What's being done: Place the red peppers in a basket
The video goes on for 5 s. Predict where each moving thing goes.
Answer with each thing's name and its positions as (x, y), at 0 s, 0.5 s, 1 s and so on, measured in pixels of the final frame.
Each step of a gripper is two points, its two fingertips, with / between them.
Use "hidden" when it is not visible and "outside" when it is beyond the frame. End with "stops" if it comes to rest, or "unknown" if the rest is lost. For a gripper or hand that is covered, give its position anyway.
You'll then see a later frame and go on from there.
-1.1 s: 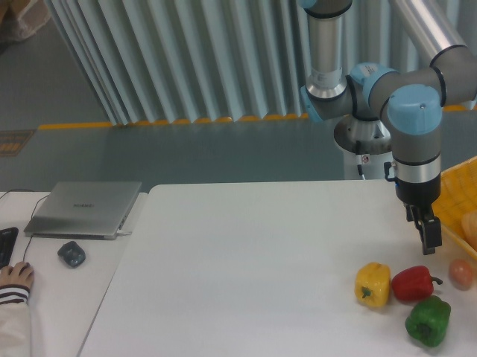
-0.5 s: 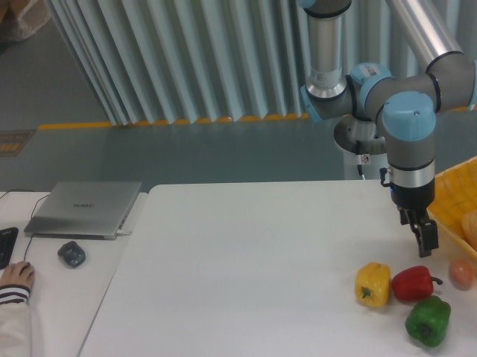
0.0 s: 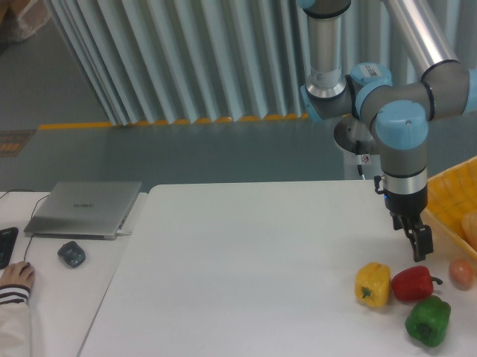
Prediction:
red bell pepper: (413, 284) (413, 284) (413, 284) (413, 284) (413, 284) (413, 284) (413, 284) (413, 276) (415, 261) (416, 246) (437, 222)
gripper: (419, 258)/(398, 230) (423, 269)/(404, 239) (424, 285)/(406, 254) (425, 285)/(406, 254) (423, 290)/(404, 259) (423, 295)/(405, 263) (424, 293)/(407, 261) (422, 292)/(409, 267) (421, 284)/(412, 267) (426, 256)/(417, 238) (453, 224)/(447, 206)

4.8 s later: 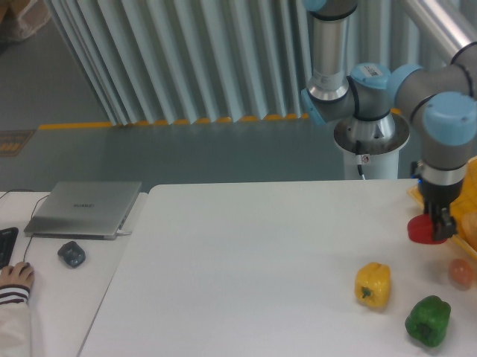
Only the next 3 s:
red bell pepper: (428, 229) (455, 209) (476, 193) hidden hidden hidden hidden
gripper: (432, 239)/(425, 220) outside outside outside outside (452, 237)/(438, 204) (430, 246)/(413, 215)

